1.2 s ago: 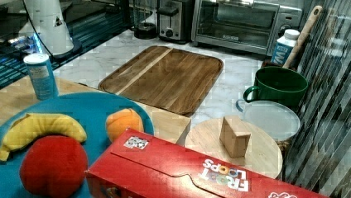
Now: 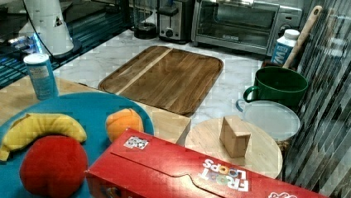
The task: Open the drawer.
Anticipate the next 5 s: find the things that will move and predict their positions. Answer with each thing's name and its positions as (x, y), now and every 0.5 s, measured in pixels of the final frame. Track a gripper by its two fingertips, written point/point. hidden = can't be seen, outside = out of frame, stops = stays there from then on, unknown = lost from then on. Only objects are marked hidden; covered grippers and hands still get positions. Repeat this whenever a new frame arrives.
black robot gripper: outside (155, 24)/(179, 17) (141, 41)/(166, 34) (126, 59)/(153, 50) (117, 76)/(144, 67) (116, 93)/(141, 84) (113, 102)/(137, 94) (111, 102)/(139, 93) (121, 99)/(147, 91) (133, 94)/(156, 87) (143, 88)/(164, 82)

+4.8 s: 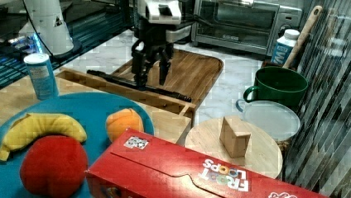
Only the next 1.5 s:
wooden drawer with black handle: (108, 112) (118, 104) (128, 95) (138, 86)
black robot gripper: (140, 91)/(162, 85) (148, 84)/(168, 78) (155, 77)/(174, 71) (163, 69)/(180, 64)

